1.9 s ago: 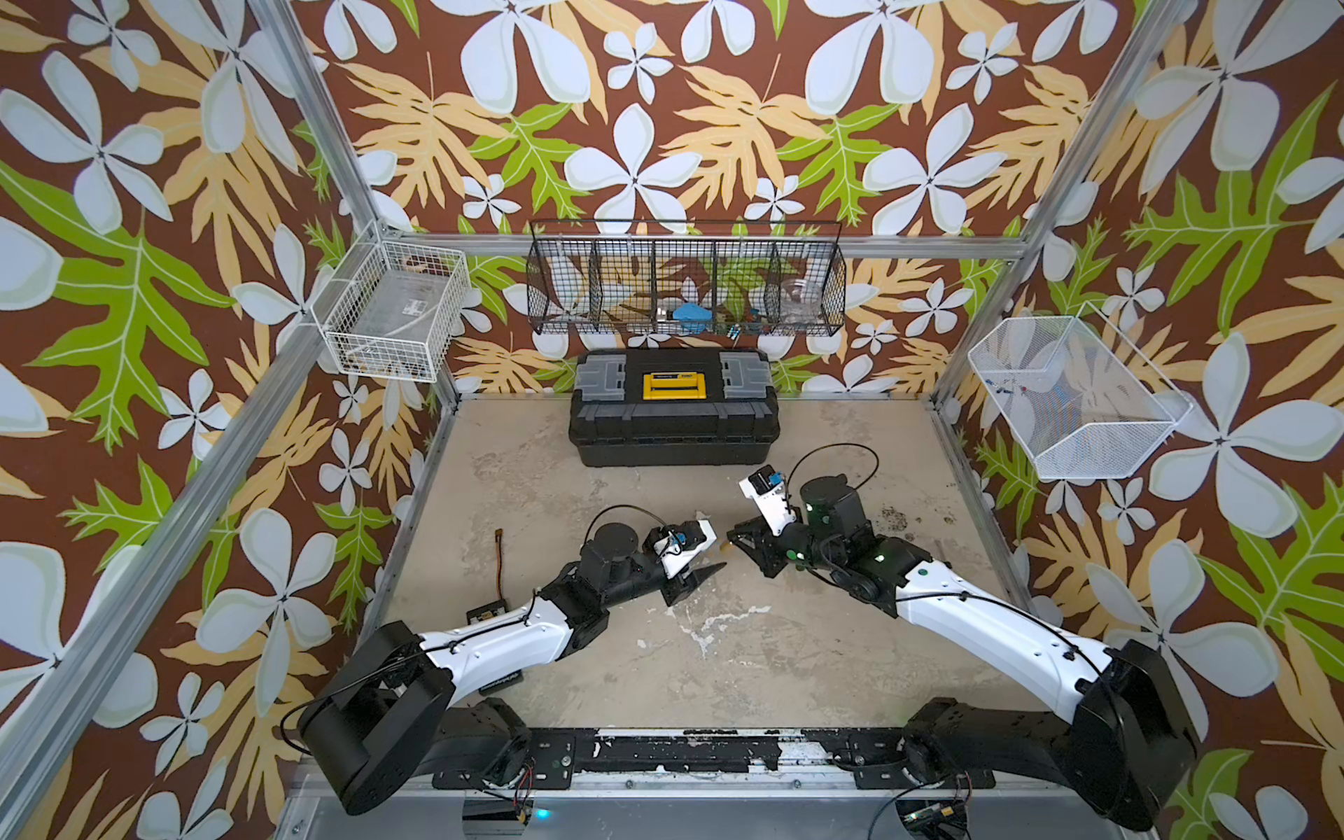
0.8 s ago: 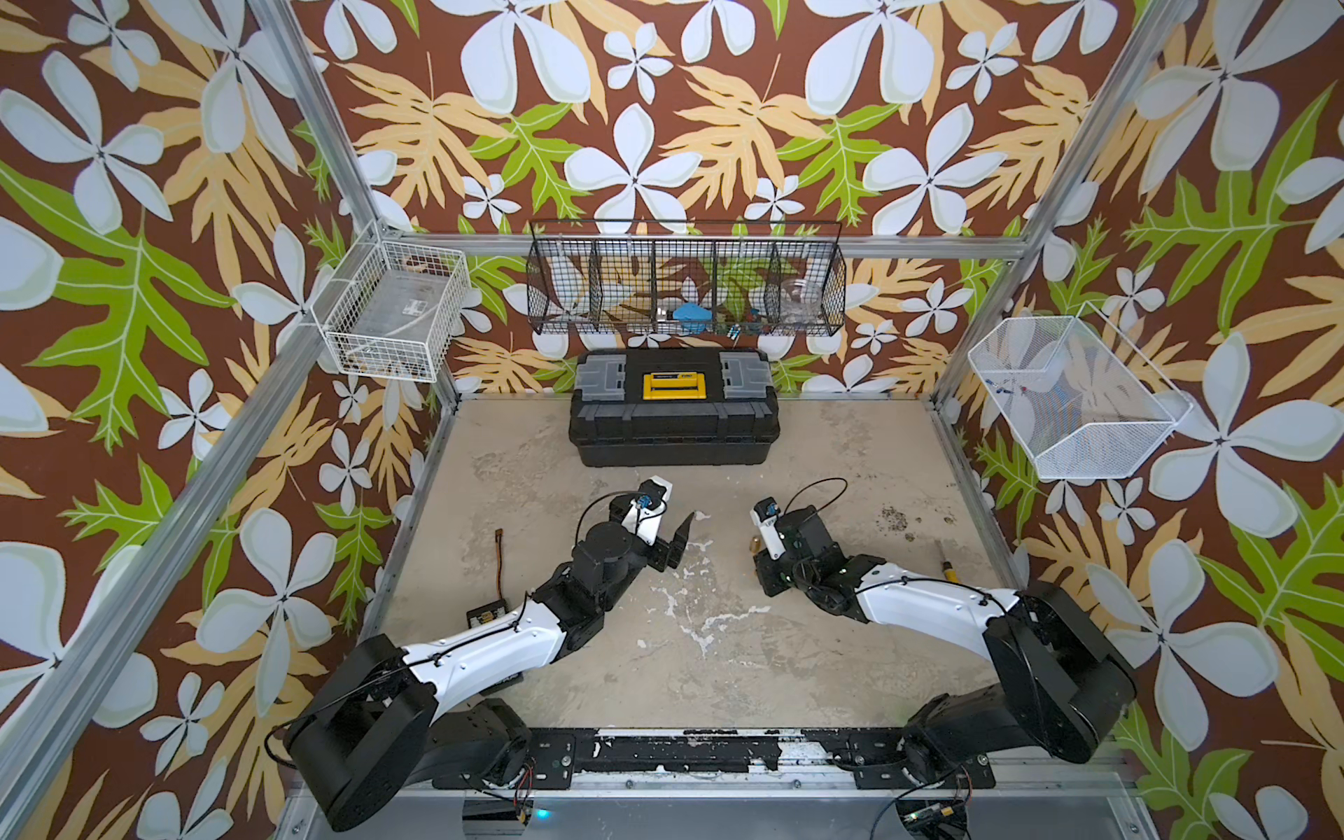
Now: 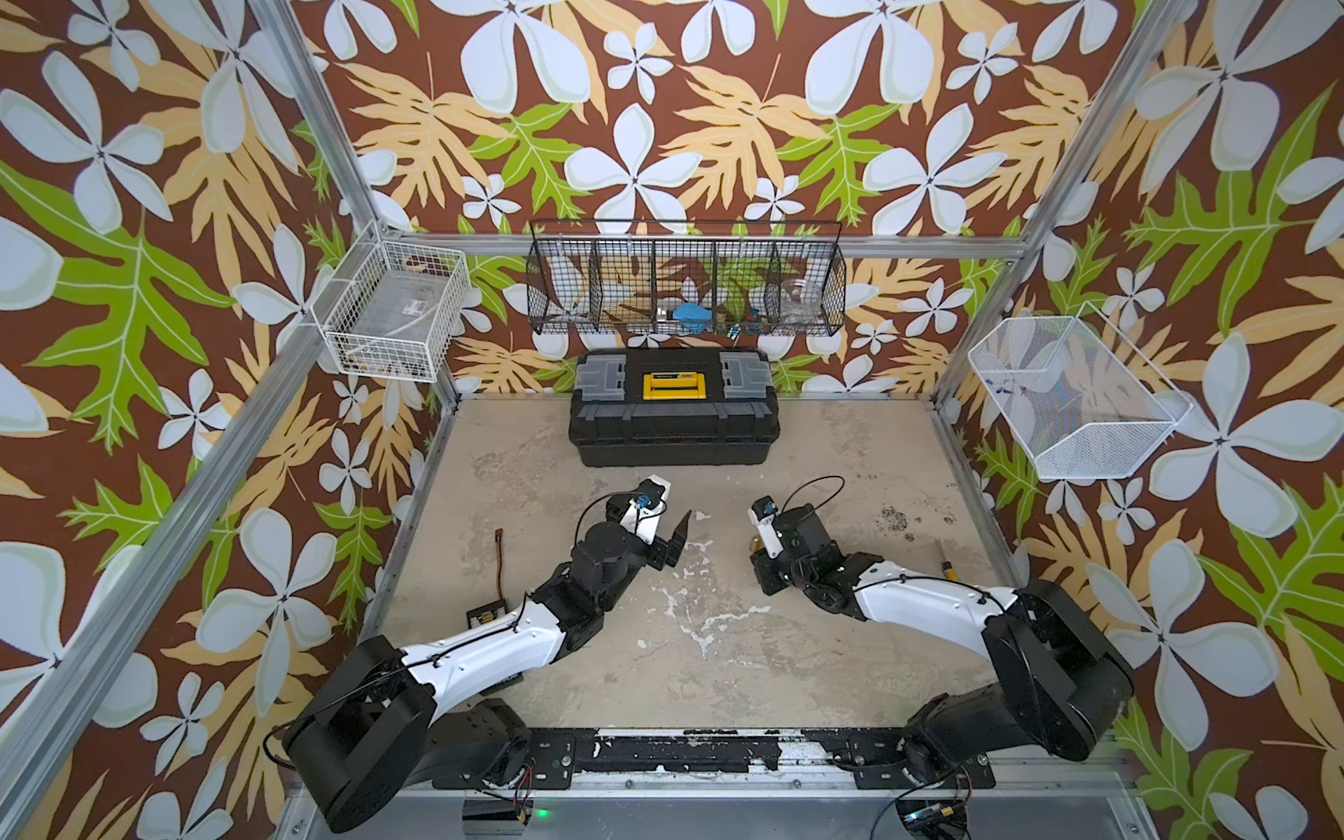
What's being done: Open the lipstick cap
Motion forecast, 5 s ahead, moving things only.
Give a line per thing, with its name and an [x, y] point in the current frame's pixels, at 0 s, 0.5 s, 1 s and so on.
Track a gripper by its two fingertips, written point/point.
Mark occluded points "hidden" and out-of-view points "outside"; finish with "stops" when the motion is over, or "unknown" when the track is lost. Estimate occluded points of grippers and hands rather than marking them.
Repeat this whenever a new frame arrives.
gold lipstick base: hidden hidden hidden [632, 550] [632, 550] [632, 550] hidden [636, 544] [683, 518] [703, 512] [700, 523]
gold lipstick cap: hidden hidden hidden [630, 544] [630, 544] hidden hidden hidden [687, 511] [710, 506] [707, 517]
robot's left gripper: [645, 490]/[688, 513] [640, 493]/[684, 517] [628, 496]/[668, 512] [596, 499]/[636, 502] [572, 512]/[610, 505] [552, 512]/[593, 502] [548, 511]/[589, 500] [550, 509]/[592, 498] [604, 489]/[638, 496] [665, 512]/[687, 548] [689, 509]/[706, 543]
robot's right gripper: [752, 559]/[764, 553] [750, 548]/[767, 540] [727, 522]/[744, 512] [685, 535]/[700, 521] [639, 536]/[655, 521] [623, 538]/[637, 523] [623, 543]/[632, 533] [627, 536]/[633, 530] [687, 500]/[695, 494] [706, 496]/[714, 489] [701, 510]/[708, 503]

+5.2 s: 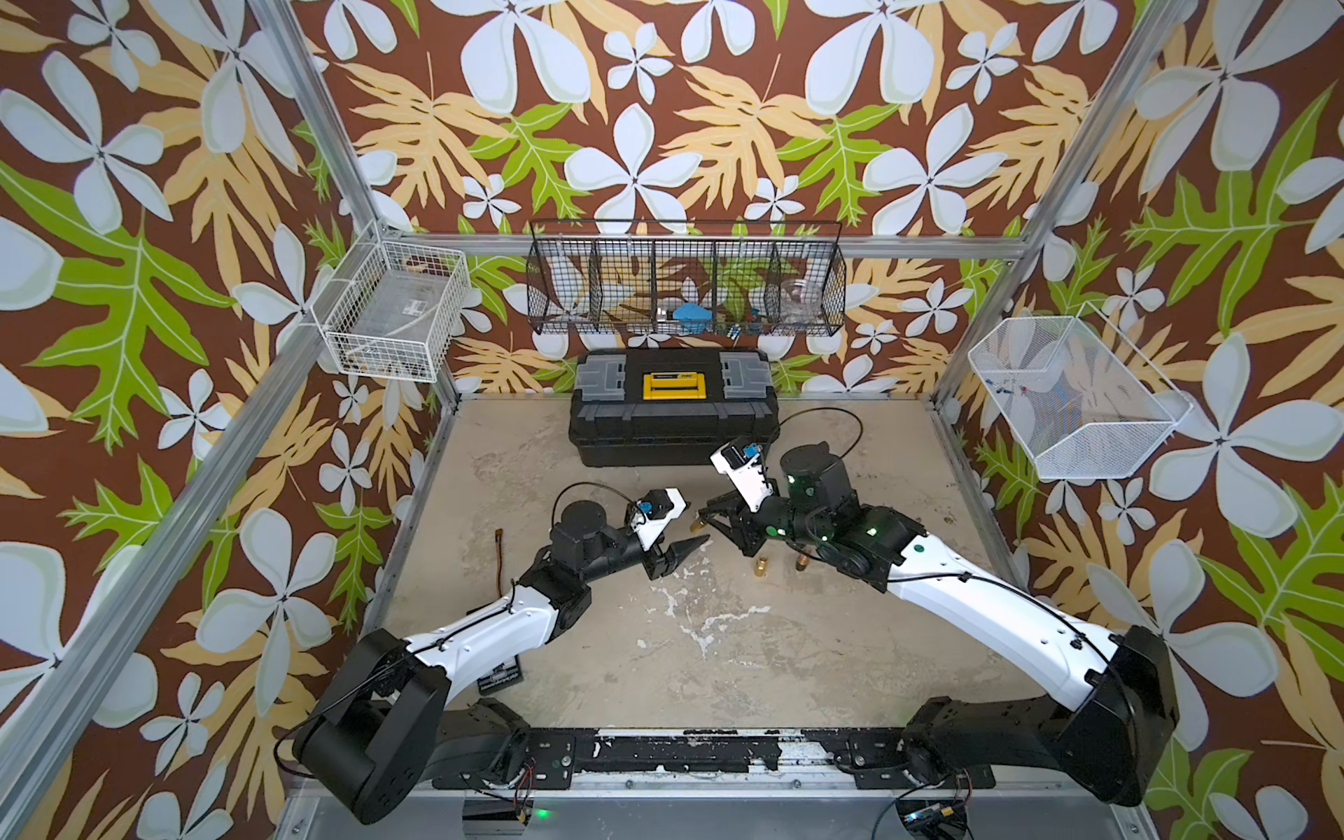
gold lipstick base: [699, 527] [697, 529] [695, 531] [695, 531] [695, 531] [695, 531] [695, 531] [694, 530] [692, 528] [676, 521] [651, 510]
robot's left gripper: [690, 506]/[708, 537] [692, 514]/[707, 542] [694, 519]/[706, 543] [698, 523]/[706, 540] [700, 528]/[705, 538] [700, 529]/[705, 539] [699, 528]/[704, 539] [700, 527]/[705, 537] [697, 533]/[702, 543] [673, 524]/[680, 533] [645, 509]/[655, 517]
robot's right gripper: [700, 514]/[707, 507] [699, 518]/[706, 510] [698, 518]/[705, 511] [697, 520]/[704, 512] [695, 523]/[703, 514] [694, 522]/[702, 514] [695, 522]/[702, 515] [697, 520]/[703, 514] [703, 506]/[709, 500] [711, 511]/[718, 506] [708, 544]/[715, 540]

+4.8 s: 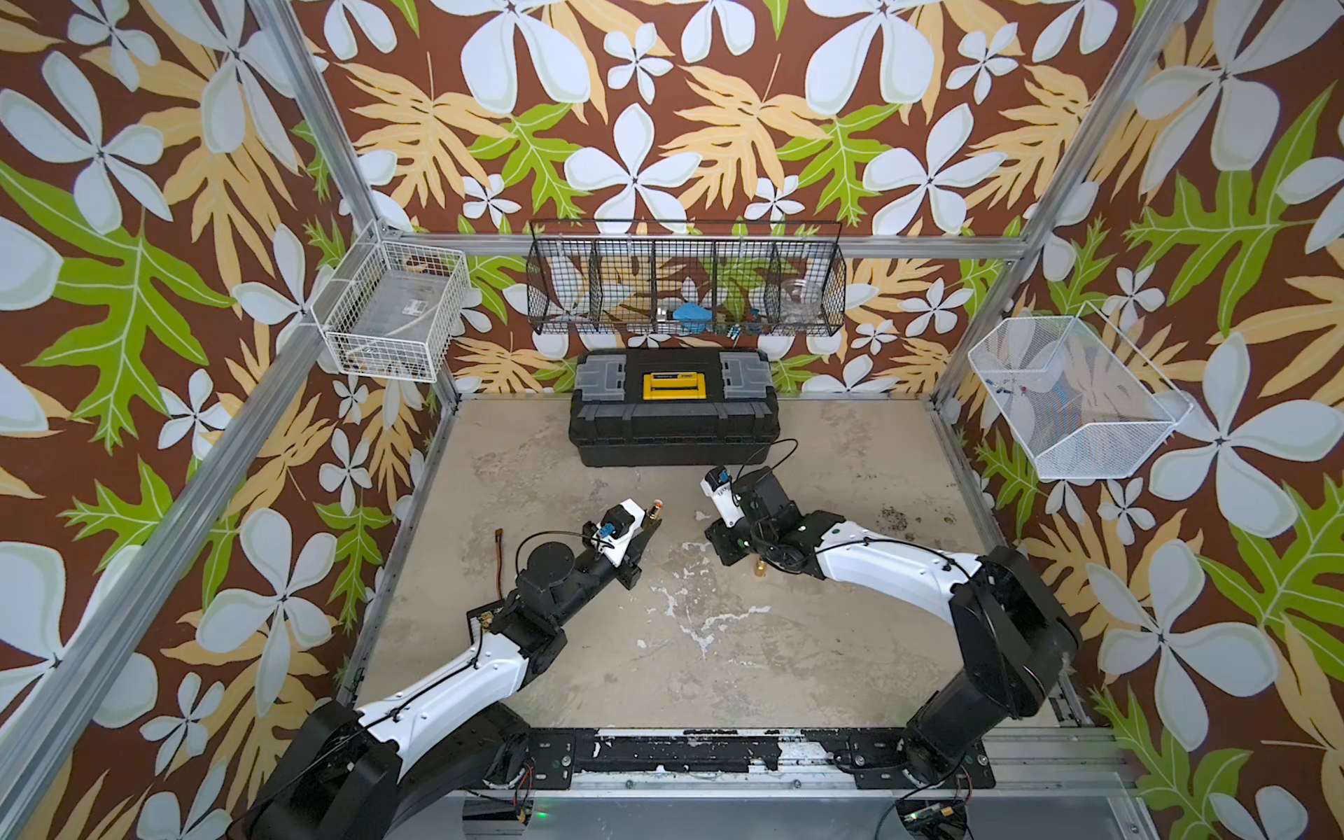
gold lipstick base: [653, 512] [649, 506] [651, 508] [653, 510] [659, 513] [669, 523] [676, 529] [680, 529] [680, 529] [696, 529] [714, 551]
robot's left gripper: [650, 512]/[659, 520] [645, 508]/[655, 516] [647, 510]/[656, 518] [649, 512]/[659, 520] [653, 515]/[662, 523] [671, 520]/[679, 530] [677, 521]/[684, 531] [678, 523]/[684, 533] [678, 523]/[685, 533] [675, 514]/[691, 538] [660, 508]/[680, 532]
robot's right gripper: [707, 534]/[714, 530] [707, 547]/[715, 543] [704, 550]/[713, 545] [702, 554]/[714, 546] [702, 526]/[721, 515] [688, 504]/[701, 488] [667, 527]/[677, 507] [670, 522]/[675, 512] [670, 521]/[674, 514] [683, 515]/[688, 509] [715, 538]/[722, 533]

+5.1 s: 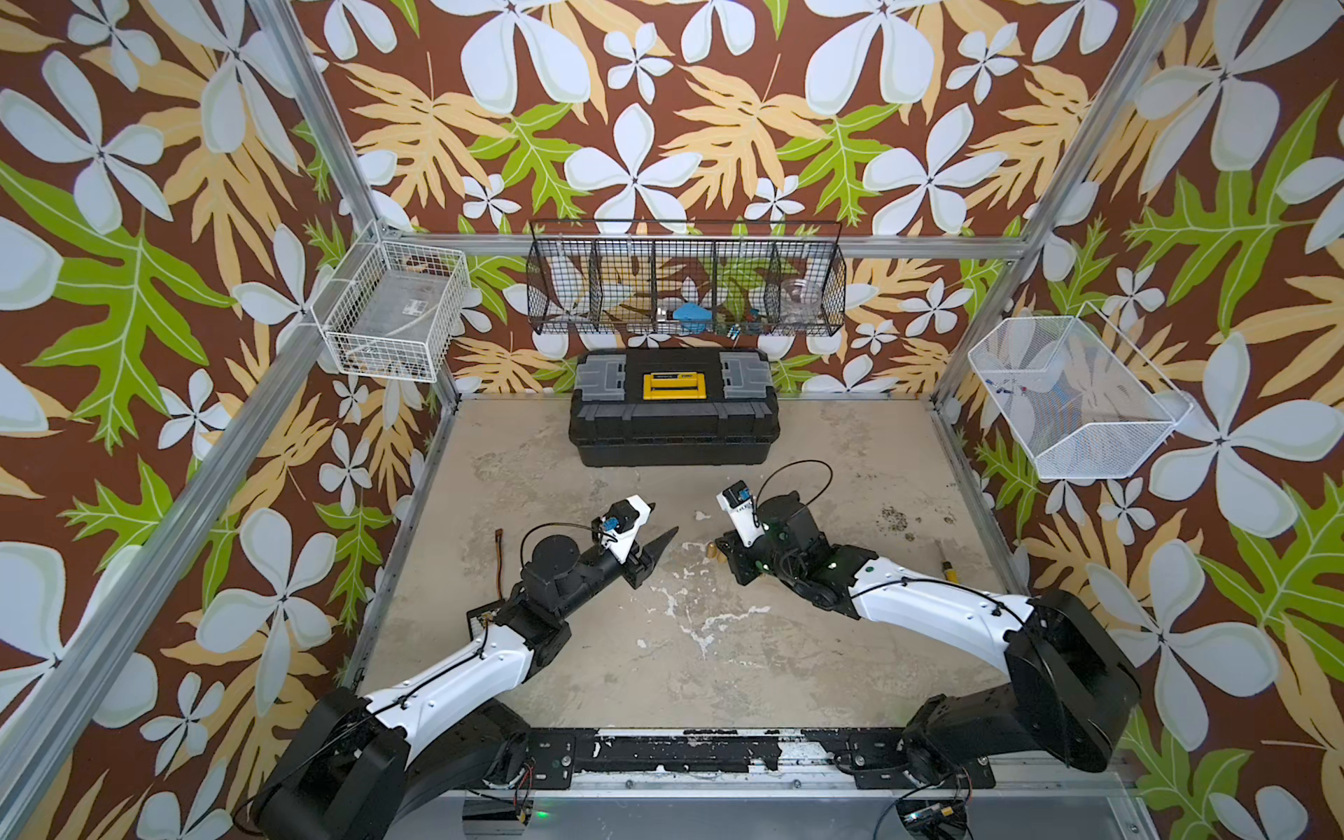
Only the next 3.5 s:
robot's left gripper: [655, 507]/[676, 529] [643, 502]/[667, 522] [643, 501]/[666, 521] [647, 504]/[670, 525] [580, 486]/[628, 499] [505, 488]/[559, 482] [497, 527]/[550, 519] [496, 519]/[549, 509]
robot's right gripper: [716, 543]/[723, 539] [713, 566]/[720, 561] [714, 569]/[722, 563] [710, 562]/[728, 550] [839, 468]/[889, 469] [852, 516]/[897, 516] stops

